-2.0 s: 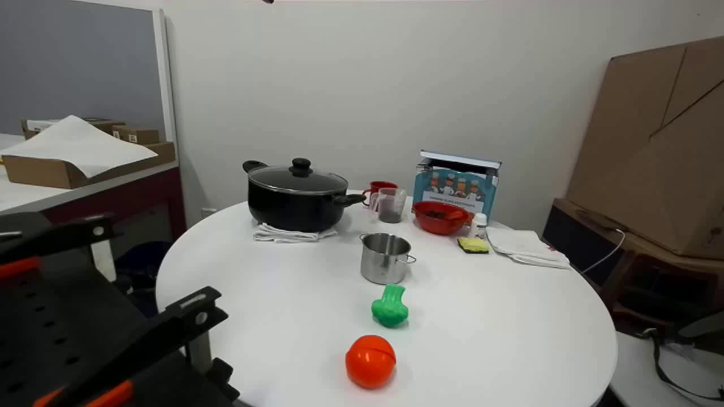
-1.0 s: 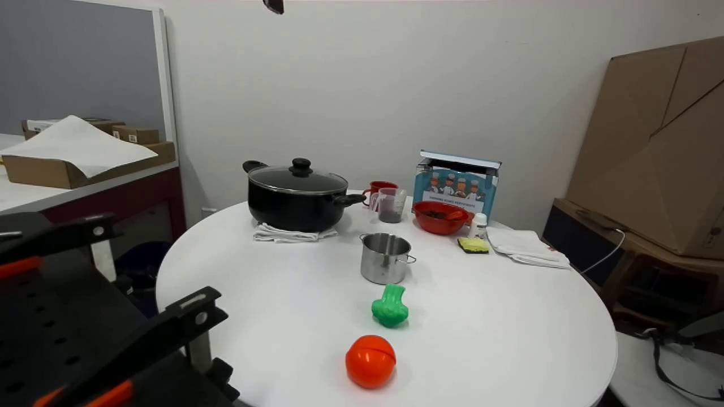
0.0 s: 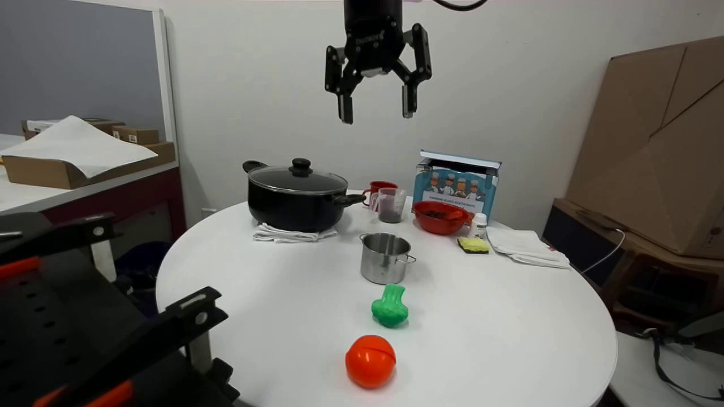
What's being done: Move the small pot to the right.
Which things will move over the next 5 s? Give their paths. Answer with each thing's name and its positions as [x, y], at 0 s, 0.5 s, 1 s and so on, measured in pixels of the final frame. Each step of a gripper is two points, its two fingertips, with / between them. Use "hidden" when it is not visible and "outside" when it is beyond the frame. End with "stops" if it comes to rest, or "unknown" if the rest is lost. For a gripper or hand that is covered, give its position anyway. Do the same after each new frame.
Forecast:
small steel pot: [386, 258] [386, 258] [386, 258] [386, 258] [386, 258] [386, 258] [386, 258] [402, 248] [448, 226] [513, 204] [562, 179]
gripper: [408, 118]/[352, 124] [419, 160]/[365, 163] [419, 208]/[365, 208] [414, 213]/[364, 219] [397, 225]/[355, 232] [394, 240]/[356, 246] [382, 263]/[361, 267] [377, 258]/[376, 258] [429, 222]/[427, 222] [492, 196]/[490, 196] [535, 191]/[532, 191]

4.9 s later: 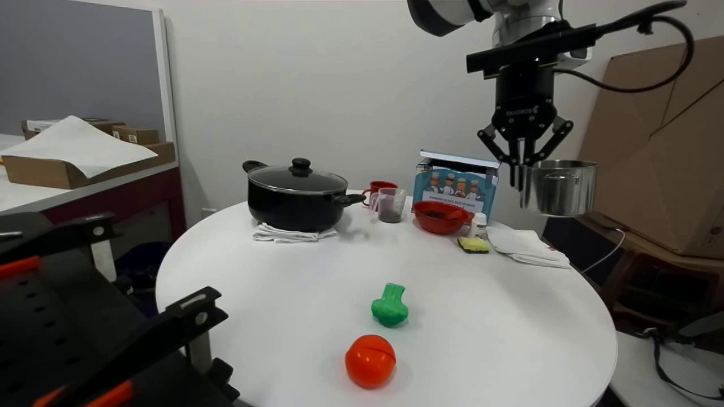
small steel pot: [561, 188] [566, 156] [571, 125] [567, 109] [565, 119] [543, 133] [537, 199] [525, 240] [514, 273] [509, 286] [510, 286]
gripper: [525, 192]/[522, 192] [550, 178]/[547, 178] [544, 138]/[542, 138] [545, 122]/[544, 122] [556, 123]/[556, 123] [538, 130]/[538, 130] [533, 193]/[533, 192] [520, 240]/[520, 239] [503, 273]/[503, 272] [503, 281]/[502, 277] [521, 246]/[508, 233]

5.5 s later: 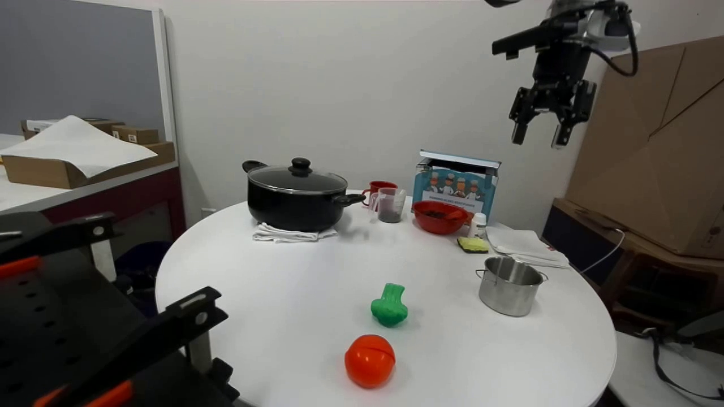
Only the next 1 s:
gripper: [557, 151]/[519, 147] [528, 102]/[484, 105] [490, 91]/[447, 97]

